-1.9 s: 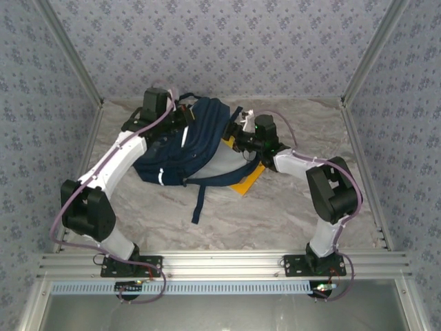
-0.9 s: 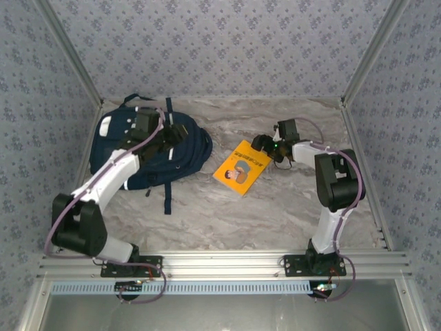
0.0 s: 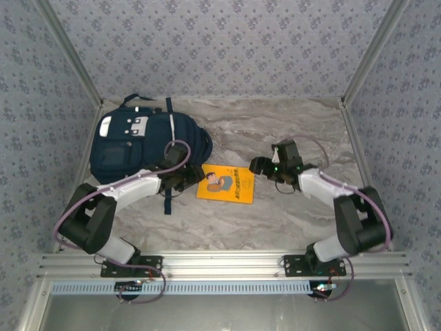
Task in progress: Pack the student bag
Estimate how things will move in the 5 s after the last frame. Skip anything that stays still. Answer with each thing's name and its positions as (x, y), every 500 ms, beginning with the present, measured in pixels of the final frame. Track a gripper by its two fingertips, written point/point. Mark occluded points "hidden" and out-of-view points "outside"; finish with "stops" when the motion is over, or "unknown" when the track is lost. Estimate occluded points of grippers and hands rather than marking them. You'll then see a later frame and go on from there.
yellow picture book: (226, 183) (226, 183) (227, 192) (222, 197) (222, 196) (221, 188) (222, 181) (222, 173) (214, 147) (220, 130) (228, 127)
robot's left gripper: (191, 182)/(202, 176) (200, 198)/(211, 194) (201, 204)/(212, 199) (201, 205)/(211, 200) (201, 204)/(211, 199) (192, 195)/(204, 189) (206, 192)/(213, 187) (210, 178)/(211, 176) (199, 151)/(201, 149) (213, 137)/(214, 135) (220, 139)/(221, 137)
robot's right gripper: (252, 167)/(267, 172) (226, 160)/(240, 161) (227, 180)/(237, 181) (228, 190)/(234, 190) (228, 193)/(228, 193) (233, 183)/(233, 183) (230, 177)/(231, 178) (235, 172)/(236, 178) (250, 156)/(257, 167) (232, 154)/(239, 167) (234, 135)/(236, 144)

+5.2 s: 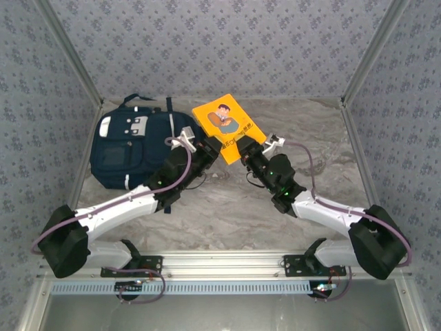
navy blue backpack: (148, 148) (148, 148) (148, 148) (148, 148) (149, 148) (154, 148) (178, 151) (200, 159) (202, 162) stops
yellow picture book: (229, 128) (248, 143) (267, 159) (273, 169) (271, 171) (272, 171) (279, 168) (270, 167) (242, 178) (228, 172) (225, 164)
robot's left gripper: (220, 141)/(221, 139) (199, 140)/(208, 132) (175, 133)/(186, 128) (169, 139)/(180, 135) (169, 136)/(179, 132) (180, 135)/(180, 135) (209, 139)/(209, 139) (206, 133)/(206, 133) stops
robot's right gripper: (237, 136)/(238, 139) (271, 141)/(273, 144) (281, 167)/(283, 170) (279, 175)/(281, 177) (276, 175)/(278, 177) (276, 174)/(278, 176) (288, 170)/(291, 172) (279, 171)/(282, 172) (247, 184)/(250, 185) (236, 174)/(238, 175) (238, 164)/(240, 165)

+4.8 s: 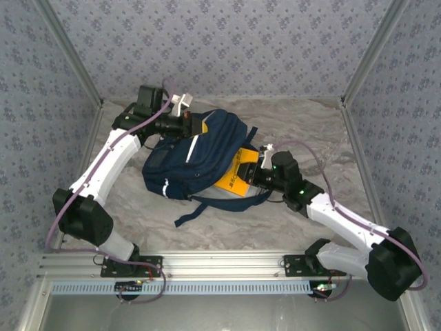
navy blue backpack: (204, 161) (204, 161) (204, 160) (206, 161) (207, 162) (208, 163) (213, 159) stops
yellow picture book: (227, 167) (222, 159) hidden hidden hidden hidden hidden hidden hidden hidden hidden
robot's left gripper: (206, 130)/(206, 130) (207, 128)/(207, 128) (210, 128)/(210, 128) (208, 124)/(208, 124) (216, 127)/(216, 127) (238, 151)/(238, 151) (244, 135)/(245, 134) (217, 133)/(223, 128) (198, 130)/(204, 124) (190, 132)/(196, 126) (189, 138)/(195, 132)
robot's right gripper: (236, 169)/(238, 170) (232, 161)/(235, 163) (205, 151)/(207, 152) (198, 145)/(209, 152) (247, 146)/(258, 151) (248, 174)/(256, 174) (222, 205)/(230, 202) (213, 203)/(222, 200) (210, 201)/(219, 202) (212, 206)/(220, 206) (213, 200)/(219, 200)

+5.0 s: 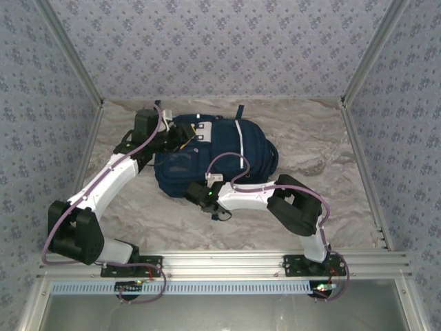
navy blue backpack: (214, 157) (215, 158) (215, 159) (213, 160) (213, 160) (212, 159) (212, 159) (208, 158) (204, 157) stops
robot's left gripper: (189, 138)/(195, 132) (189, 155)/(195, 151) (174, 194)/(185, 185) (175, 198)/(184, 188) (178, 192)/(180, 190) (174, 185)/(176, 183) (168, 187)/(178, 177) (170, 205)/(180, 193) (178, 197)/(184, 191) (169, 196)/(175, 185) (177, 198)/(184, 189)
robot's right gripper: (213, 200)/(219, 200) (220, 204)/(220, 203) (220, 206)/(220, 206) (213, 208)/(214, 208) (222, 207)/(223, 207) (241, 205)/(241, 205) (228, 210)/(228, 210) (194, 210)/(195, 210) (194, 212)/(195, 212) (194, 213)/(195, 213) (191, 213)/(191, 213)

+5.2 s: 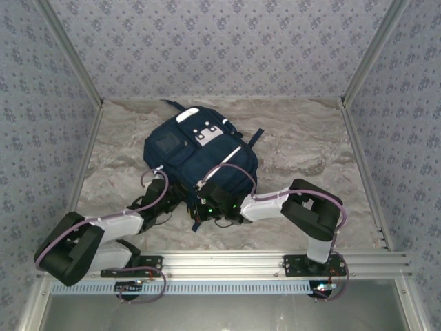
navy blue backpack: (201, 158) (200, 159) (198, 160) (195, 161) (212, 152) (215, 155) (214, 155) (213, 154) (212, 154) stops
robot's left gripper: (181, 194)/(184, 190) (176, 189)/(176, 189) (173, 190)/(173, 190) (166, 187)/(166, 187) (175, 164)/(175, 164) (168, 180)/(178, 170) (183, 189)/(187, 184) (176, 181)/(176, 181) (174, 180)/(174, 180) (168, 179)/(168, 179) (172, 182)/(176, 179)
robot's right gripper: (191, 212)/(191, 212) (202, 209)/(202, 209) (217, 211)/(218, 211) (239, 199)/(239, 199) (221, 204)/(221, 203) (198, 204)/(199, 204) (194, 202)/(195, 202) (213, 202)/(214, 202) (227, 192)/(227, 192) (247, 182)/(247, 182) (248, 174)/(266, 176)

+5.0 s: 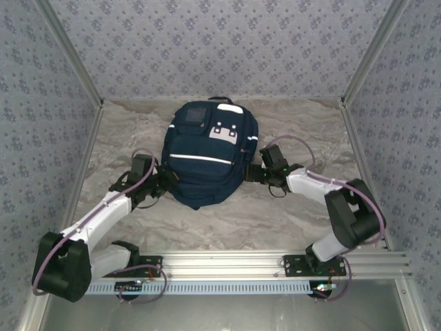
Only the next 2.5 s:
robot's left gripper: (172, 182)/(175, 179) (162, 163)/(181, 155) (145, 159)/(168, 153) (126, 159)/(151, 156) (130, 164)/(152, 164) (128, 158)/(151, 157)
robot's right gripper: (248, 174)/(265, 176) (263, 159)/(288, 160) (270, 164)/(295, 165) (269, 172)/(294, 166) (297, 165)/(322, 166) (296, 153)/(319, 154)

